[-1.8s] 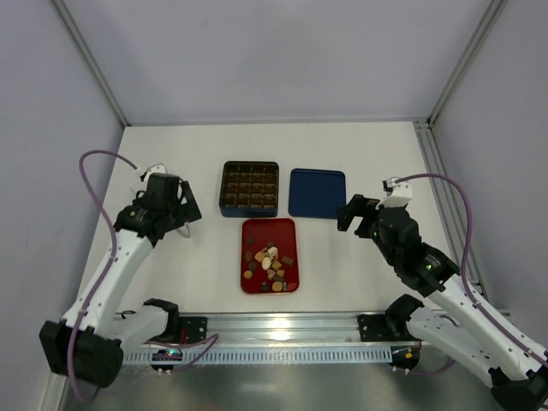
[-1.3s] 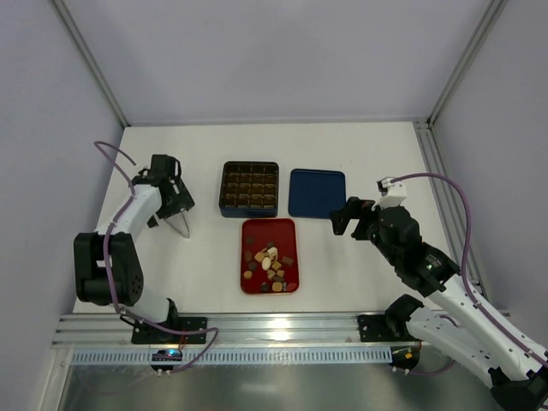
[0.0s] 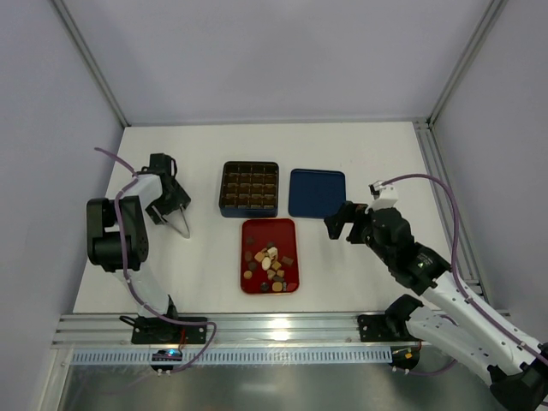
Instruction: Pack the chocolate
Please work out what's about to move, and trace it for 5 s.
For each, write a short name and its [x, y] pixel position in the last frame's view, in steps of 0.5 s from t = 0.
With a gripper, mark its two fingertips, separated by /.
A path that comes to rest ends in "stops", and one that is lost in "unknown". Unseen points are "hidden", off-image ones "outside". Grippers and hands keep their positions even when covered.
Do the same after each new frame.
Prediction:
metal tongs: [167, 206] [172, 210] [174, 196] [179, 203] [190, 216] [205, 236] [241, 259] [250, 261] [251, 263] [254, 262] [257, 258]
robot's left gripper: [164, 222]/[183, 209] [168, 219]/[180, 211] [170, 211]/[184, 203] [168, 214]/[184, 206] [178, 224]/[194, 219] [198, 241]/[213, 240] [229, 262]/[244, 267] [238, 263]/[251, 267] [243, 265]/[255, 269] [248, 268]/[258, 272] [250, 269]/[257, 272]
robot's right gripper: [327, 218]/[355, 219] [324, 220]/[352, 220] [325, 219]/[353, 220] [325, 219]/[353, 220] [326, 220]/[353, 221] [326, 221]/[353, 223] [328, 224]/[356, 227] [332, 224]/[360, 227] [334, 226]/[362, 229] stops

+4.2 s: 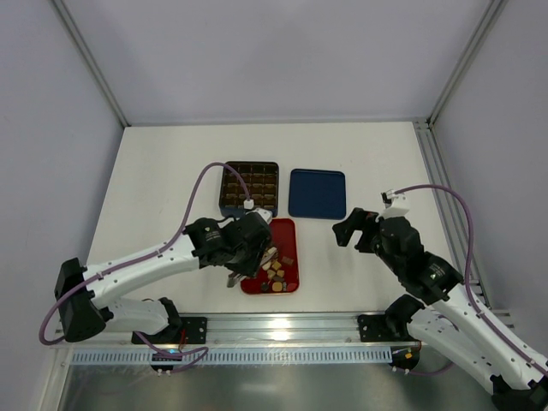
metal tongs: [253, 264] [255, 260] [258, 256] [257, 243] [236, 191] [227, 177] [226, 176] [226, 176] [227, 175] [233, 188] [248, 229]
white chocolate piece: [272, 251] [275, 245] [278, 240] [276, 225] [252, 175] hidden hidden hidden hidden hidden hidden
robot's left gripper: [245, 267]/[256, 271] [248, 269]/[258, 272] [250, 268]/[257, 270] [253, 250]/[259, 252] [231, 196]/[238, 197] [220, 182]/[227, 182] [222, 182]/[228, 183] [221, 181]/[228, 182] [220, 181]/[229, 182] [228, 187]/[237, 187] [243, 234]/[251, 237]

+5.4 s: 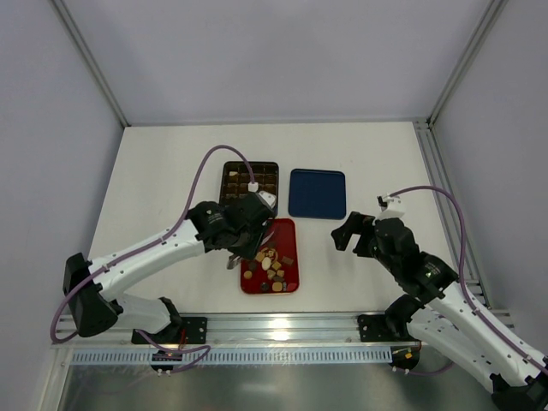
round dark chocolate: [271, 244] [271, 244] [271, 244] [271, 244] [271, 244] [271, 244] [271, 244] [271, 244] [271, 244] [273, 242] [280, 236]
robot's left gripper: [246, 249]/[255, 253] [247, 252]/[257, 256] [246, 254]/[256, 259] [246, 256]/[255, 261] [247, 258]/[254, 261] [247, 255]/[256, 260] [245, 257]/[255, 262] [245, 259]/[255, 264] [247, 260]/[254, 264] [248, 258]/[254, 261] [247, 255]/[253, 259]

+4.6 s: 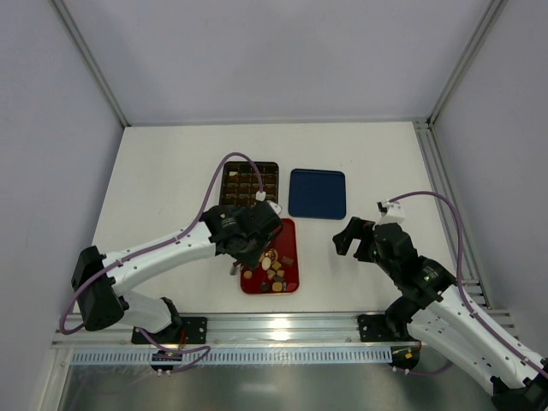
metal tongs: [255, 254] [261, 249] [267, 243] [274, 238] [275, 237] [277, 236] [275, 235] [272, 235] [254, 211] [238, 187] [236, 176]
round dark chocolate: [274, 241] [283, 233] [289, 228] hidden hidden hidden hidden hidden hidden hidden hidden
robot's left gripper: [247, 257]/[254, 260] [246, 255]/[254, 259] [259, 245]/[271, 251] [263, 241]/[274, 248] [266, 240]/[277, 246] [269, 241]/[278, 245] [270, 241]/[277, 244] [266, 240]/[272, 243] [252, 231]/[259, 234] [232, 190]/[239, 191] [231, 185]/[238, 186]

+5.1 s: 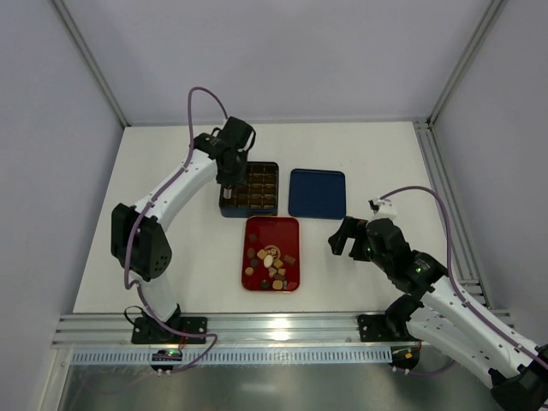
metal tongs: [236, 176] [237, 176] [237, 175] [234, 181] [233, 213] [235, 245] [236, 248] [238, 249] [241, 249] [245, 250] [247, 249]
robot's left gripper: [231, 184]/[238, 185] [233, 182]/[240, 183] [231, 181]/[241, 183] [232, 181]/[242, 182] [226, 214]/[237, 216] [228, 247]/[239, 250] [228, 248]/[239, 252] [229, 250]/[240, 254] [232, 252]/[242, 255] [236, 254]/[246, 258] [236, 255]/[246, 259]

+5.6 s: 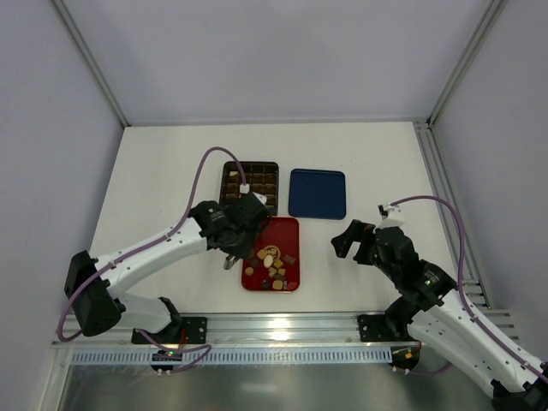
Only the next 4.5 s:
metal tongs: [248, 245] [248, 239] [250, 237] [261, 238] [273, 238] [277, 239] [277, 239] [277, 239] [276, 240] [271, 236]
robot's left gripper: [238, 251]/[245, 253] [239, 244]/[246, 247] [241, 240]/[248, 243] [252, 243]/[262, 247] [264, 241]/[275, 245] [268, 242]/[279, 247] [269, 243]/[279, 248] [270, 244]/[278, 248] [266, 243]/[274, 247] [263, 242]/[271, 246]

